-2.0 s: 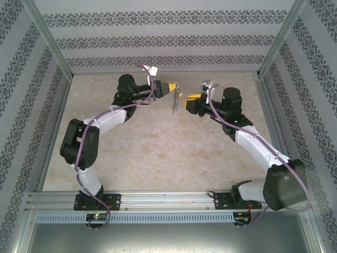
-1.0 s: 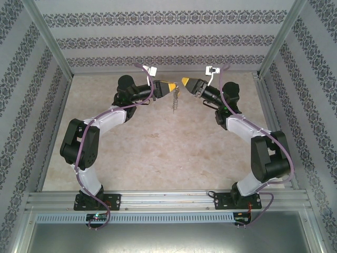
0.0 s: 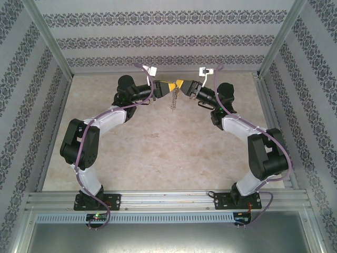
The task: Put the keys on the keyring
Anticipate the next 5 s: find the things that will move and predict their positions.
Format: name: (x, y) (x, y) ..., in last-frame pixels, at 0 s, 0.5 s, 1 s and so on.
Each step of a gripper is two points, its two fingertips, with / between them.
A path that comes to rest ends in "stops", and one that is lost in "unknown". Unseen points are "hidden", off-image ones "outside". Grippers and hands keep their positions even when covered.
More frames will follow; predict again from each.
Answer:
metal keyring holder with rings: (174, 98) (177, 96) (180, 95) (183, 94) (183, 96) (181, 97) stops
yellow-headed key: (176, 93) (180, 93) (183, 93) (186, 93) (185, 94) (183, 95) stops
robot's left gripper: (175, 85)/(175, 85) (175, 85)/(175, 85) (174, 85)/(175, 85) (169, 78)/(170, 79) (171, 75)/(172, 77) (173, 81)/(174, 82) (177, 83)/(177, 85) stops
robot's right gripper: (177, 81)/(178, 81) (177, 83)/(177, 83) (178, 83)/(178, 83) (184, 79)/(184, 79) (184, 80)/(184, 80) (180, 82)/(180, 82) (180, 83)/(180, 82) (180, 83)/(180, 83) (185, 81)/(186, 80) (189, 92)/(193, 91) (181, 98)/(186, 96)

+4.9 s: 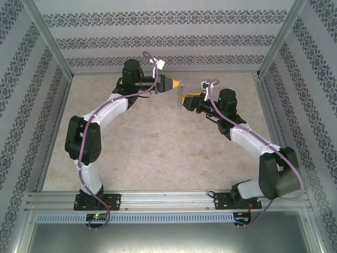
metal keyring holder with rings: (180, 98) (177, 97) (175, 97) (174, 98) (170, 92) (173, 93) (176, 95) stops
robot's right gripper: (182, 97)/(187, 95) (178, 93)/(184, 91) (178, 94)/(180, 94) (178, 98)/(178, 98) (174, 99)/(174, 99) (173, 100)/(173, 100) (177, 107)/(182, 104) (191, 88)/(196, 87) (179, 86)/(183, 84) (177, 87)/(181, 85) (193, 79)/(197, 78)

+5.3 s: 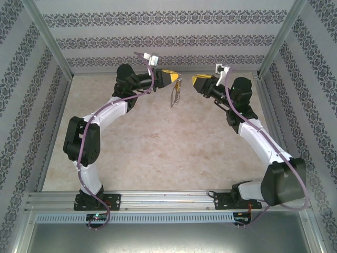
metal keyring holder with rings: (176, 93) (176, 93) (178, 92) (178, 92) (178, 91) (177, 94) (175, 99) (173, 100) (172, 100) (174, 99) (175, 99)
yellow-headed key: (179, 89) (178, 88) (179, 88) (180, 86) (181, 86) (180, 91) (177, 98) (176, 98) (176, 97) (177, 96) (179, 92)
robot's left gripper: (177, 75)/(177, 75) (177, 75)/(177, 75) (177, 75)/(177, 75) (177, 75)/(177, 75) (170, 71)/(171, 73) (170, 74)/(171, 77) (171, 82)/(173, 84) (176, 86)/(176, 88) (176, 86)/(176, 86) (176, 87)/(176, 87) (175, 84)/(175, 84)
robot's right gripper: (193, 77)/(196, 76) (187, 73)/(188, 73) (181, 75)/(182, 74) (181, 74)/(181, 74) (182, 73)/(182, 73) (180, 78)/(180, 78) (176, 84)/(176, 84) (176, 84)/(176, 84) (177, 84)/(177, 84) (184, 86)/(187, 84) (185, 93)/(189, 91)

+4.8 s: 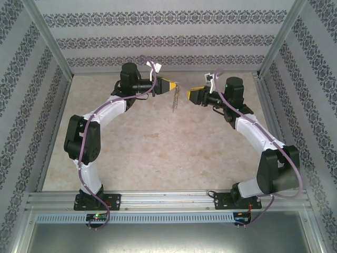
robot's right gripper: (187, 92)/(191, 90) (182, 92)/(186, 89) (179, 88)/(182, 86) (179, 89)/(179, 89) (176, 89)/(176, 89) (174, 89)/(174, 89) (179, 92)/(184, 89) (190, 85)/(194, 83) (183, 87)/(186, 85) (181, 85)/(182, 85) (181, 84)/(181, 84)

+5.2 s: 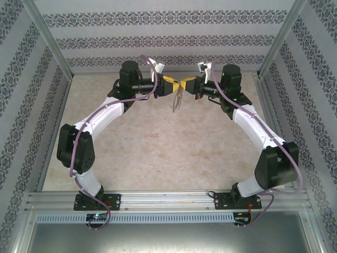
metal keyring holder with rings: (178, 99) (182, 102) (180, 104) (176, 106) (176, 107) (177, 106) (178, 103) (177, 100) (176, 99) (177, 98) (178, 98)
yellow-headed key: (180, 94) (185, 99) (184, 101) (180, 103) (179, 104) (180, 104) (179, 100) (179, 96) (180, 94) stops
robot's left gripper: (177, 83)/(178, 85) (171, 81)/(173, 85) (174, 87)/(175, 91) (178, 91)/(179, 94) (180, 93)/(180, 94) (180, 93)/(180, 93) (178, 90)/(178, 90) (177, 86)/(177, 86) stops
robot's right gripper: (181, 83)/(181, 83) (184, 87)/(184, 86) (180, 90)/(181, 90) (180, 91)/(180, 91) (180, 91)/(180, 91) (182, 91)/(185, 86) (187, 96)/(194, 92) (181, 99)/(189, 94) (175, 100)/(183, 94) (175, 97)/(181, 93) (179, 97)/(182, 95)

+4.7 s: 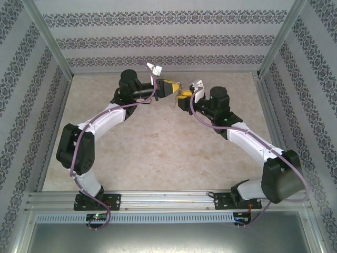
metal keyring holder with rings: (177, 98) (179, 98) (180, 99) (180, 100) (177, 102) (176, 103) (178, 105) (181, 105) (180, 106) (178, 106) (177, 106)
yellow-headed key: (181, 93) (182, 93) (182, 94) (181, 96) (179, 98) (178, 99) (180, 101) stops
robot's left gripper: (178, 86)/(178, 86) (178, 86)/(178, 86) (178, 86)/(178, 86) (178, 86)/(178, 87) (178, 88)/(178, 88) (178, 90)/(178, 90) (178, 92)/(178, 92) (179, 92)/(179, 92) stops
robot's right gripper: (177, 97)/(182, 94) (181, 96)/(184, 94) (180, 99)/(184, 96) (183, 102)/(191, 96) (189, 104)/(197, 100) (191, 104)/(199, 100) (186, 106)/(194, 102) (184, 106)/(192, 102) (180, 106)/(188, 102) (178, 104)/(185, 99) (179, 105)/(182, 103)

